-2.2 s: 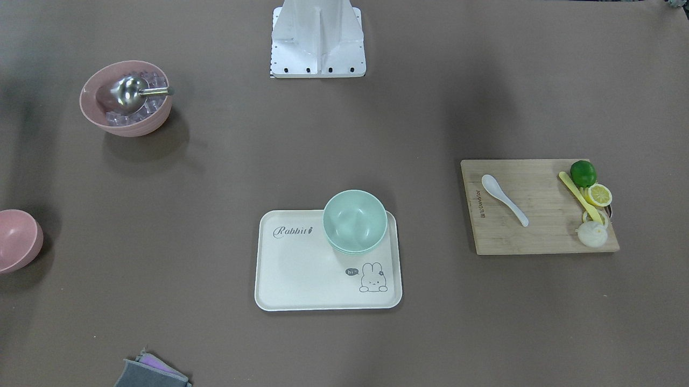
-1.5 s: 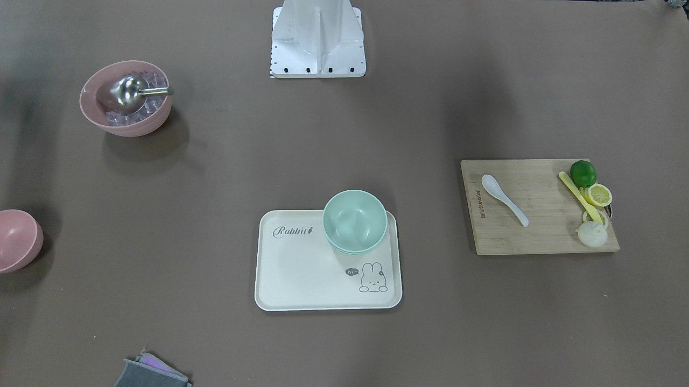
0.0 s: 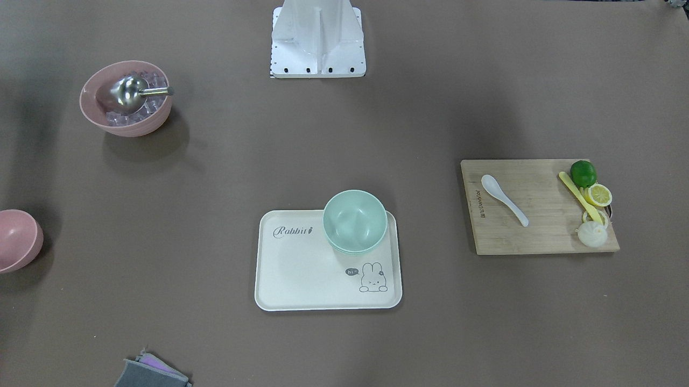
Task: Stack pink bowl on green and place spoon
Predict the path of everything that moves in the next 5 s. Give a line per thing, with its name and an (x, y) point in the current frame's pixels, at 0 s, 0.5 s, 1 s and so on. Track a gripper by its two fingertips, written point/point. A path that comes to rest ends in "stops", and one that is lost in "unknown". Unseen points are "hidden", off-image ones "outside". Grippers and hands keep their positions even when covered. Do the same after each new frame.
small pink bowl: (8, 242) (8, 242) (9, 239) (12, 236) (23, 233) (90, 237) (158, 241) (220, 241) (273, 233) (326, 224) (361, 218)
robot's left gripper: outside outside outside/(688, 187) outside/(687, 186) stops
robot's right gripper: outside outside outside outside outside (1, 267)/outside (89, 273)/(87, 273) (212, 246)/(210, 247) (295, 214)/(293, 214) (327, 218)/(325, 218) (329, 220)/(327, 220)

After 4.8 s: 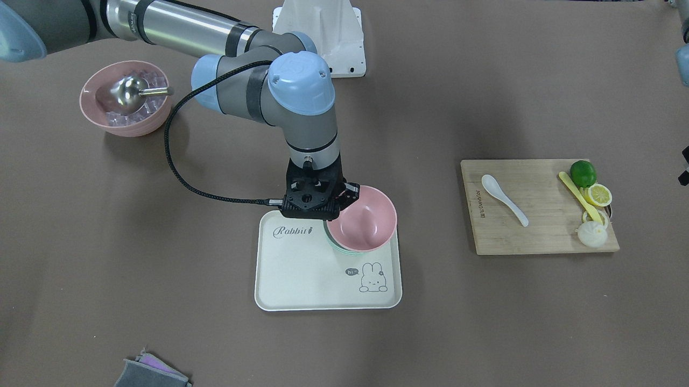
robot's left gripper: outside/(683, 185) outside/(682, 184) outside/(682, 184) outside/(682, 184) outside/(682, 184) outside/(661, 189) (637, 199)/(597, 196) (550, 199)/(517, 207) (536, 204)/(505, 214) (526, 206)/(502, 214) (513, 210)/(506, 212)
robot's right gripper: (329, 220)/(327, 220) (328, 220)/(326, 220) (325, 221)/(323, 221) (326, 220)/(324, 220) (338, 226)/(317, 225) (309, 244)/(263, 247) (188, 264)/(137, 274) (36, 260)/outside outside outside outside

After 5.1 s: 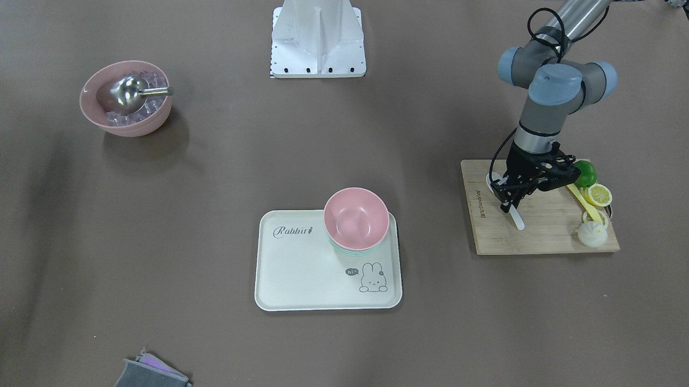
white soup spoon: (505, 200) (474, 205) (443, 210) (412, 216) (385, 225) (366, 232) stops
robot's left gripper: (513, 210)/(505, 212) (503, 208)/(500, 209) (463, 216)/(461, 217) (414, 231)/(412, 232) (388, 254)/(385, 255) (368, 240)/(365, 241) (363, 237)/(358, 238) (376, 235)/(349, 238) (423, 219)/(382, 220) (546, 209)/(501, 200) (658, 191)/(610, 176)

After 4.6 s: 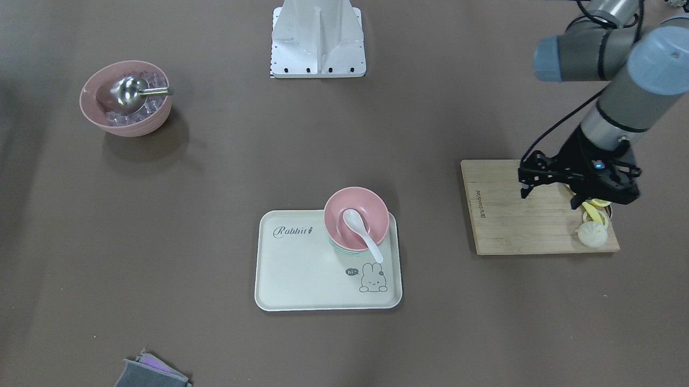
robot's left gripper: (562, 208)/(517, 198) (671, 187)/(623, 172) outside outside outside outside stops

